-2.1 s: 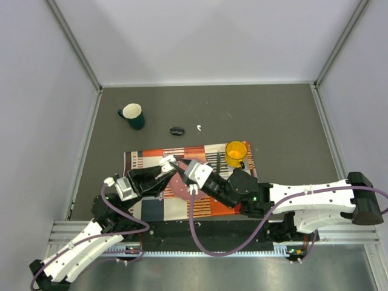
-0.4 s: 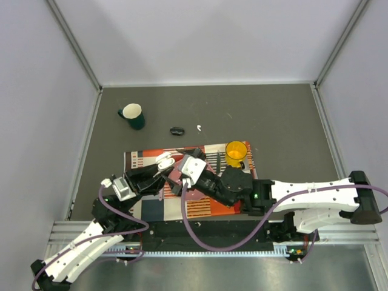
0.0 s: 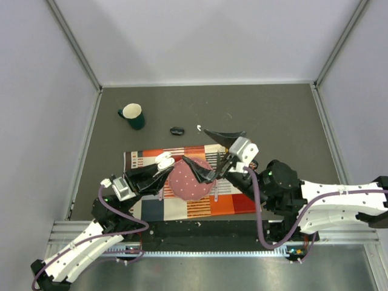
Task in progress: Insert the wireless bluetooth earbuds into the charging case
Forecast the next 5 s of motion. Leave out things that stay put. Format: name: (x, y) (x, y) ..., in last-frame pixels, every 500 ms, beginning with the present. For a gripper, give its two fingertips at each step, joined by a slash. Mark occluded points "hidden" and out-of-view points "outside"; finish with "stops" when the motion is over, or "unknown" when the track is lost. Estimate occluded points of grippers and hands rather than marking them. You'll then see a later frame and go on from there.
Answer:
robot's right gripper: (183, 154)/(204, 131) (213, 115)/(234, 113) (199, 126)/(217, 124) (193, 127)/(207, 124) (194, 125)/(204, 124) (195, 127)/(203, 126) (196, 127)/(203, 126) stops

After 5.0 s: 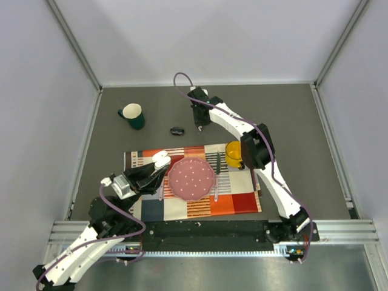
white earbud: (200, 128) (200, 128) (200, 128) (200, 128) (200, 128) (200, 128) (202, 132) (198, 136) (186, 141) (170, 155) (160, 164)
robot's right gripper: (199, 126)/(201, 126) (197, 126)/(202, 126) (199, 126)/(202, 126) (197, 126)/(202, 126) (198, 127)/(202, 126) (199, 127)/(201, 127) (202, 134)/(204, 134) (198, 127)/(200, 127) (192, 130)/(193, 129) (170, 153)/(171, 151) (160, 160)/(162, 157)

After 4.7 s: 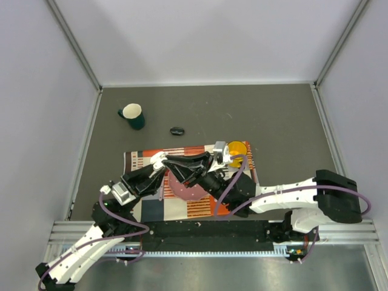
white earbud: (162, 162) (157, 165) (155, 165) (155, 165) (155, 165) (154, 165) (154, 165) (155, 166) (156, 166) (157, 165) (162, 166)
robot's right gripper: (165, 158)/(166, 156) (159, 160)/(160, 158) (156, 160)/(158, 158) (156, 160)/(158, 158) (157, 162)/(158, 160) (157, 162)/(158, 160) (156, 164)/(159, 160) (155, 166)/(160, 160) (158, 163)/(163, 156) (158, 163)/(175, 144) (170, 142)/(189, 125)

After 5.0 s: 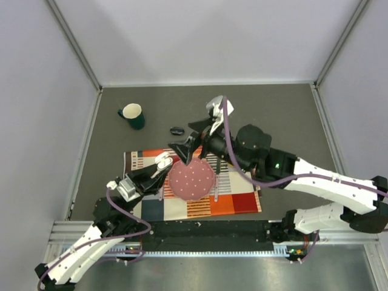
white charging case: (164, 161) (170, 171) (172, 180) (169, 175) (163, 157) (184, 149) (198, 118) (207, 118) (210, 124) (209, 130) (207, 131)
white earbud: (162, 165) (168, 172) hidden hidden hidden hidden hidden hidden hidden hidden hidden
robot's left gripper: (166, 160)/(170, 165) (173, 170)/(177, 177) (174, 176)/(177, 183) (171, 170)/(175, 177) (163, 154)/(168, 159) (189, 147)/(192, 152) (196, 114)/(200, 116) (208, 123)/(212, 123) (211, 123)/(214, 122) (208, 132)/(211, 130) (206, 134)/(210, 132)
robot's right gripper: (168, 143)/(187, 125) (174, 155)/(193, 140) (169, 161)/(187, 147) (171, 158)/(191, 147) (209, 139)/(231, 138) (218, 146)/(237, 147) (237, 143)/(256, 144) (247, 142)/(268, 143) (244, 143)/(265, 142) (245, 142)/(266, 141) (247, 141)/(269, 141)

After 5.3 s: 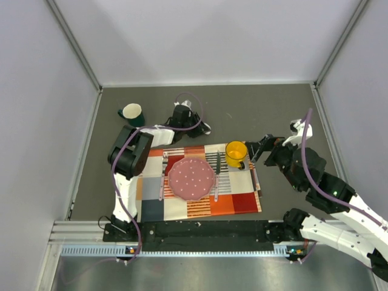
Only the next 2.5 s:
robot's left gripper: (205, 131)/(209, 129) (204, 130)/(208, 129) (204, 131)/(208, 129) (201, 131)/(210, 127) (188, 118)/(204, 113) (158, 117)/(178, 115)
robot's right gripper: (247, 141)/(269, 141) (245, 142)/(267, 141) (244, 141)/(266, 140) (243, 141)/(265, 139) (242, 140)/(265, 139) (255, 131)/(277, 136)

